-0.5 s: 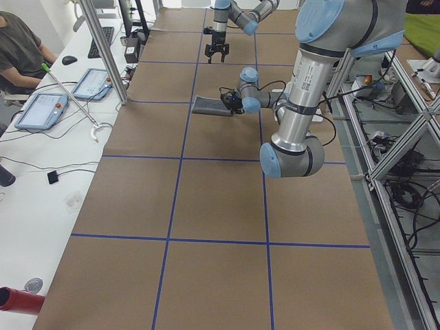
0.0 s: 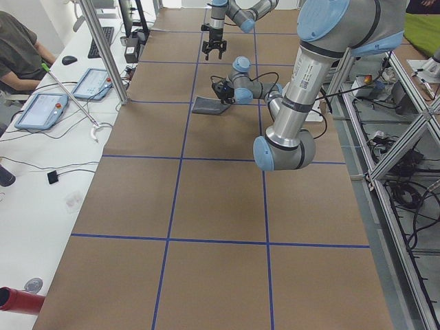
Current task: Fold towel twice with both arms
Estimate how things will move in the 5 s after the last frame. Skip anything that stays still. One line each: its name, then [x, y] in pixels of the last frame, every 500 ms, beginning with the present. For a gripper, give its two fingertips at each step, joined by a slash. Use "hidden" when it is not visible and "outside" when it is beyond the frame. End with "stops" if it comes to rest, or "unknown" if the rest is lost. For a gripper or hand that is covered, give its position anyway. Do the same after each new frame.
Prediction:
gray towel: [210, 106] [204, 106] [199, 106] [197, 104] [195, 102] [193, 100] [192, 100] [191, 100] [191, 100] hidden hidden
robot's left gripper: [222, 102]/[222, 102] [198, 98]/[198, 98] [192, 100]/[192, 100] [190, 96]/[190, 96] [189, 91]/[189, 91] [187, 87]/[187, 87] [186, 87]/[186, 86] [184, 89]/[180, 82] [182, 87]/[173, 74] [186, 97]/[177, 83] [184, 111]/[176, 97]
robot's right gripper: [207, 62]/[219, 60] [205, 60]/[217, 59] [205, 60]/[217, 59] [205, 60]/[217, 59] [205, 61]/[217, 59] [206, 61]/[217, 60] [206, 62]/[218, 60] [206, 61]/[218, 59] [205, 62]/[216, 60] [197, 67]/[209, 65] [197, 66]/[208, 64]

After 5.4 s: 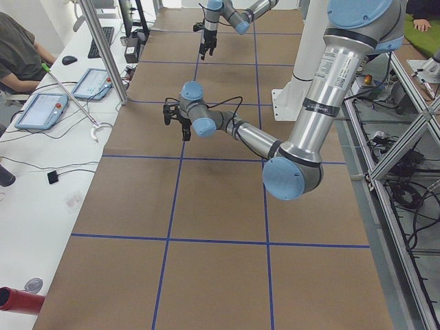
robot's left gripper: [184, 140]/[182, 124] [181, 179]/[187, 162] [185, 194]/[195, 176] [191, 214]/[200, 194] [198, 225]/[203, 203] [196, 228]/[200, 204] [193, 229]/[197, 205] stops
robot's right gripper: [202, 61]/[210, 57] [207, 42]/[210, 36] [211, 21]/[213, 15] [214, 15]/[215, 10] [215, 19]/[217, 13] [217, 18]/[218, 13] [216, 14]/[217, 9] stops

